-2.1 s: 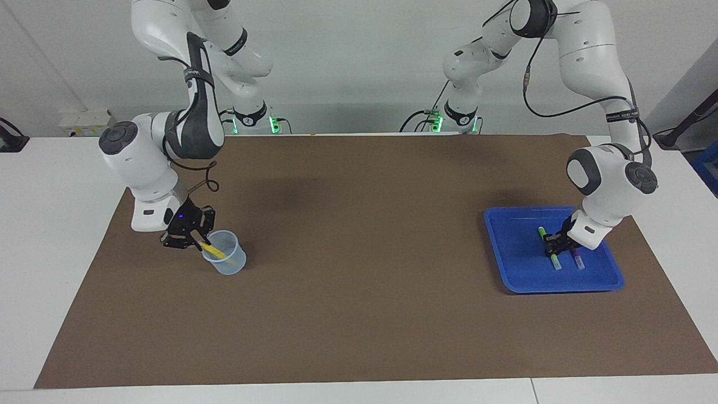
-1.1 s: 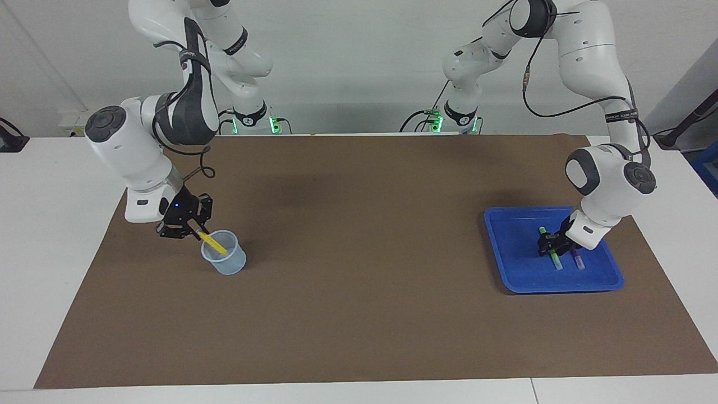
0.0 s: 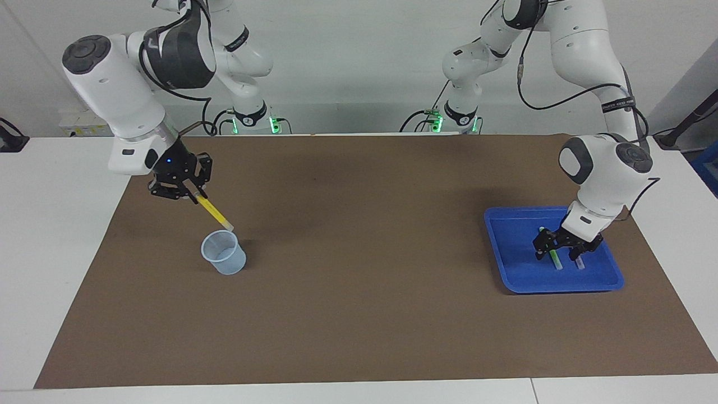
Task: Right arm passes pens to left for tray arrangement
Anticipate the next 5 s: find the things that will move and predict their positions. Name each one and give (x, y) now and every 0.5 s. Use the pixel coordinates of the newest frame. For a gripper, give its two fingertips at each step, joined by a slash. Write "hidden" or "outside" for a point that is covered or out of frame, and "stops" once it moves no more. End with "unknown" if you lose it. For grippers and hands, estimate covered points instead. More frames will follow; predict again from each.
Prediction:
yellow pen: (215, 213) (240, 208) (275, 201) (299, 198) (334, 198) (371, 199) (399, 200) (405, 199) stops
robot's left gripper: (541, 259)/(572, 258) (541, 257)/(574, 260) (534, 245)/(565, 243) (507, 230)/(527, 221) (489, 218)/(499, 201) (478, 215)/(481, 193) (454, 210)/(455, 186) (442, 209)/(444, 187) (425, 207)/(427, 187) (411, 207)/(414, 190) (402, 204)/(405, 191)
robot's right gripper: (196, 201)/(203, 197) (222, 195)/(229, 192) (256, 186)/(263, 184) (282, 181)/(288, 180) (315, 178)/(320, 178) (355, 178)/(360, 179) (383, 180)/(389, 180) (391, 179)/(396, 179) stops

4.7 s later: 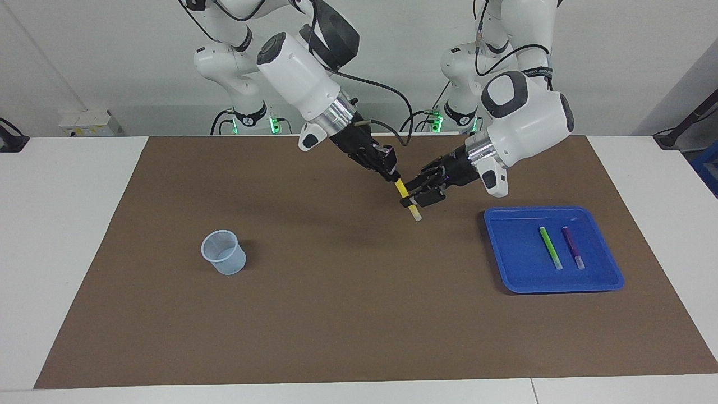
yellow pen: (407, 199) (408, 198) (410, 197) (420, 196) (443, 200) (478, 210) (508, 223) (518, 241) (524, 247) stops
robot's left gripper: (405, 205)/(408, 190) (403, 202)/(404, 195) (404, 201)/(405, 197) (414, 199)/(415, 195) (434, 203)/(437, 201) (471, 213)/(477, 212) (514, 230)/(520, 229) (516, 246)/(521, 246) (523, 250)/(528, 250) (518, 252)/(523, 252) (517, 252)/(523, 252)
robot's right gripper: (392, 178)/(397, 179) (392, 178)/(397, 179) (390, 179)/(397, 180) (358, 178)/(383, 182) (299, 177)/(330, 175) (249, 179)/(284, 173) (204, 178)/(242, 175) (164, 173)/(205, 171) stops

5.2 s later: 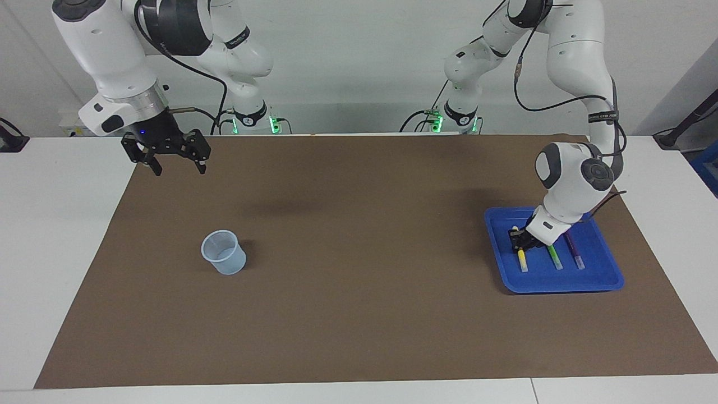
robot's left gripper: (516, 252)/(522, 252) (516, 253)/(521, 253) (513, 254)/(524, 254) (510, 254)/(527, 254) (513, 252)/(541, 252) (523, 253)/(554, 253) (530, 235)/(564, 235) (524, 217)/(562, 219) (514, 186)/(556, 187) stops

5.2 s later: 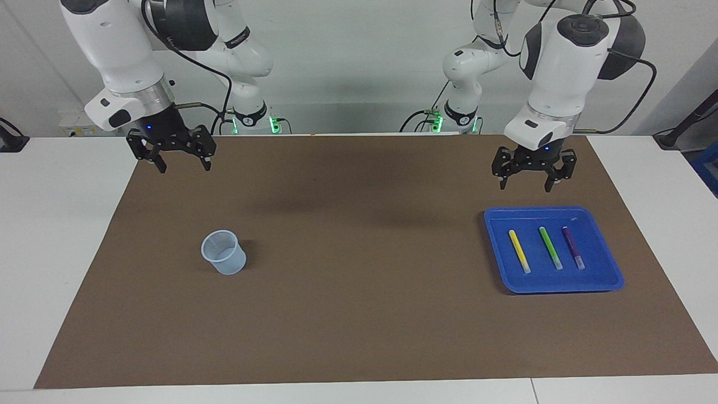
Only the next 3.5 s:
robot's left gripper: (505, 187)/(547, 189) (486, 182)/(529, 185) (486, 181)/(528, 184) (491, 181)/(533, 183) (502, 183)/(544, 184) (514, 186)/(557, 185) (512, 180)/(550, 182) (514, 179)/(552, 180)

